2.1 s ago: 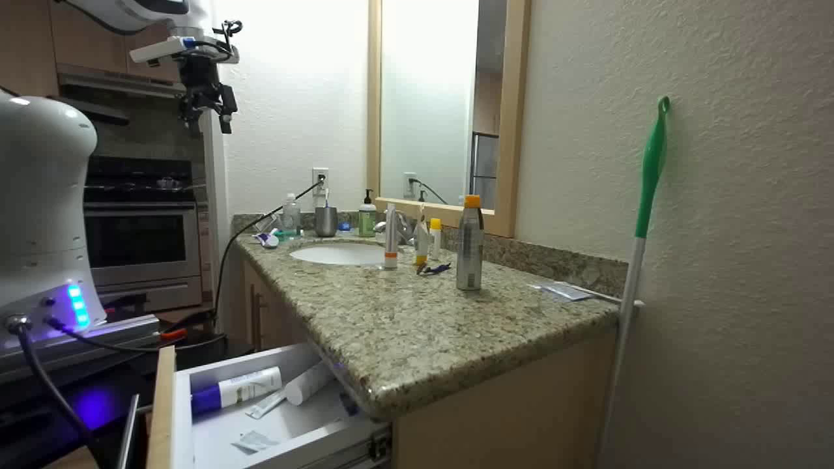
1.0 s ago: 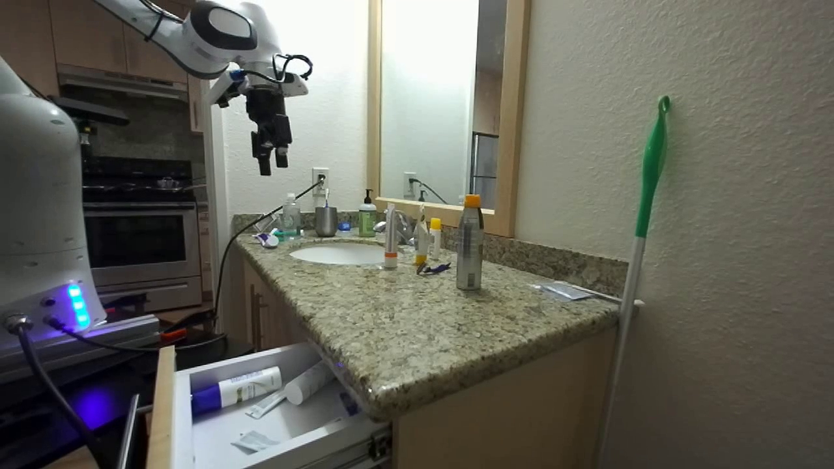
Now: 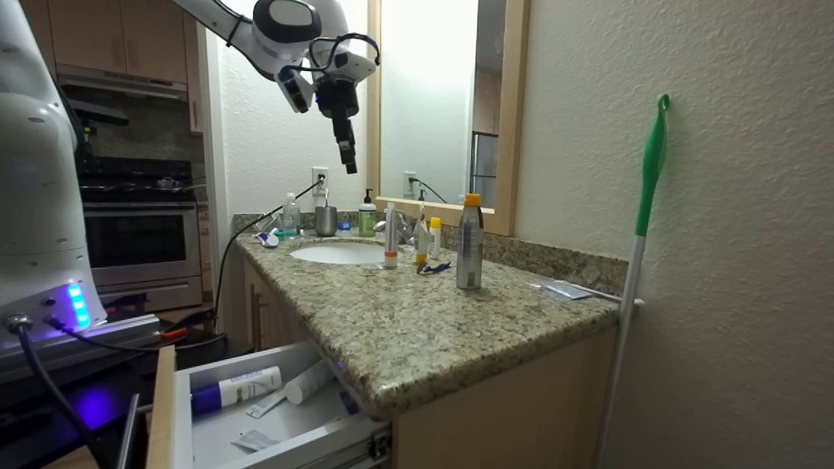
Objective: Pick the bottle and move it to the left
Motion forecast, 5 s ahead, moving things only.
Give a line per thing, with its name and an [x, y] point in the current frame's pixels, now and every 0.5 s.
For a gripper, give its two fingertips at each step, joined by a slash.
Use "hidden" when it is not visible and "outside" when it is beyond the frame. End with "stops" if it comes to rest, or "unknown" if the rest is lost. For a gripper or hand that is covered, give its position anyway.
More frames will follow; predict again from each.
gripper: [348, 164]/[350, 174] [392, 166]/[407, 170] [403, 173]/[422, 175] [423, 181]/[452, 177] [451, 200]/[487, 196] [451, 199]/[486, 195] [451, 185]/[485, 179] [427, 209]/[457, 210] [449, 208]/[479, 206] [444, 213]/[476, 213] [446, 214]/[480, 215]

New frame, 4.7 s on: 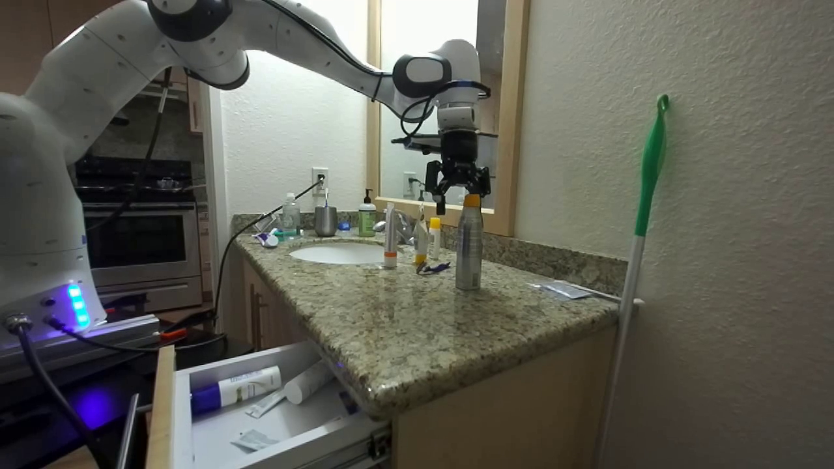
silver spray bottle with orange cap: [469, 245] [473, 246] [468, 246] [462, 235] [443, 195] [394, 145] [346, 143] [325, 158] [300, 140] [265, 132] [244, 145]
gripper: [443, 216]/[475, 217] [448, 213]/[483, 214] [453, 217]/[479, 217] [450, 216]/[467, 217] [445, 164]/[457, 165] [395, 105]/[401, 112] [337, 107]/[338, 113] [341, 134]/[339, 136] [313, 116]/[306, 121] [267, 97]/[256, 101] [249, 125]/[236, 127]

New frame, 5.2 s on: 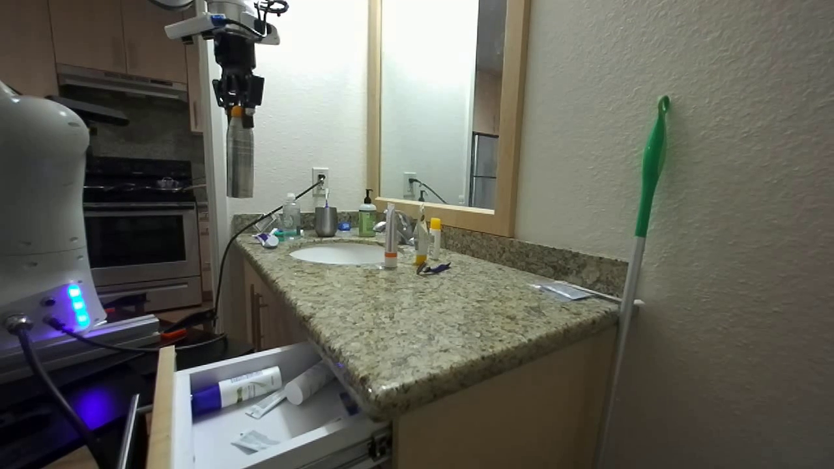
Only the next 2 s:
silver spray bottle with orange cap: [240, 154] [250, 178] [260, 201] [270, 217] [277, 221]
gripper: [250, 127]/[236, 128] [261, 154]/[249, 156] [269, 177]/[258, 179] [277, 193]/[267, 194] [284, 196]/[276, 196]

